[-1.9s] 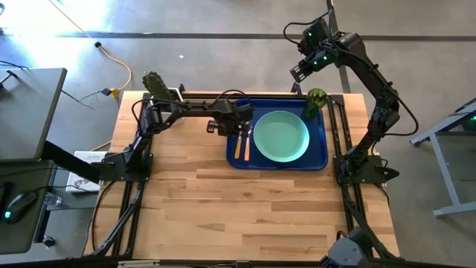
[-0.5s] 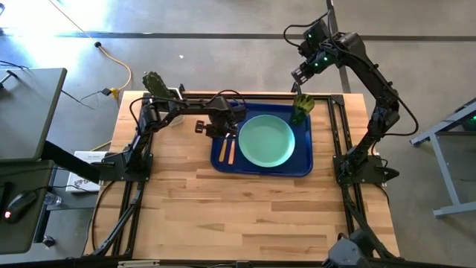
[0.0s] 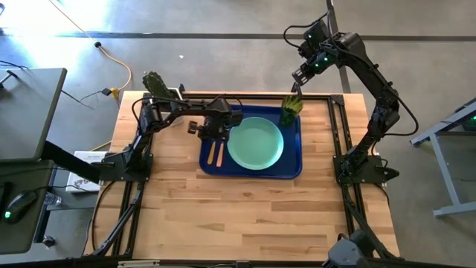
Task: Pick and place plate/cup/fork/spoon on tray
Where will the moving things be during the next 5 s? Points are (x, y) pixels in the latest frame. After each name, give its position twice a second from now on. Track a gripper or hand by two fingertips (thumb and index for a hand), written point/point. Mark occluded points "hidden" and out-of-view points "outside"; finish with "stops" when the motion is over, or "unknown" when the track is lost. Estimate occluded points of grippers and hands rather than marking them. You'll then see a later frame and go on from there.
robot's left gripper: (201, 139)/(204, 140) (202, 143)/(205, 143) (203, 143)/(206, 144) (203, 141)/(206, 142) (202, 137)/(205, 138) (203, 120)/(206, 121) (203, 113)/(205, 116) (202, 112)/(204, 115) (197, 108)/(199, 111) stops
robot's right gripper: (302, 73)/(306, 71) (302, 73)/(305, 71) (302, 73)/(305, 71) (303, 73)/(306, 71) (303, 74)/(306, 72) (305, 83)/(308, 81) (287, 103)/(290, 101) (278, 130)/(281, 128) (292, 168)/(296, 166) (298, 183)/(302, 182) (297, 188)/(301, 187)

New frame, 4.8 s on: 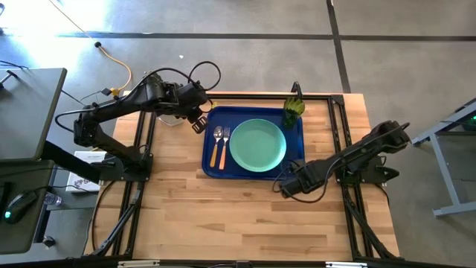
robot's left gripper: (197, 109)/(200, 112) (198, 110)/(200, 113) (198, 110)/(200, 113) (198, 110)/(200, 113) (198, 110)/(200, 113) (198, 118)/(200, 121) (196, 127)/(197, 130) (196, 142)/(196, 145) (194, 155)/(193, 158) (186, 155)/(185, 158) (188, 154)/(188, 157)
robot's right gripper: (296, 188)/(300, 187) (298, 186)/(302, 186) (297, 184)/(301, 183) (297, 180)/(301, 179) (298, 180)/(302, 180) (291, 185)/(295, 184) (279, 158)/(283, 157) (269, 136)/(272, 134) (269, 120)/(272, 118) (270, 104)/(273, 102) (279, 102)/(282, 100)

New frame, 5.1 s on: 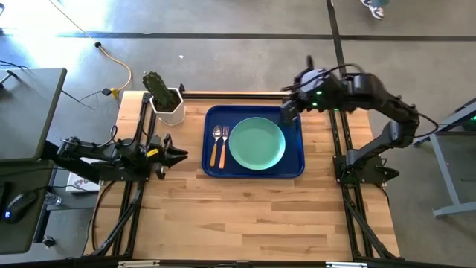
human hand: outside outside outside outside outside outside outside outside (6, 229)/(19, 229) (2, 209)/(16, 195) (8, 203)/(22, 194)
robot's right gripper: (283, 100)/(286, 98) (326, 96)/(330, 94) (313, 128)/(314, 125) (304, 153)/(304, 149) (302, 159)/(301, 156) stops

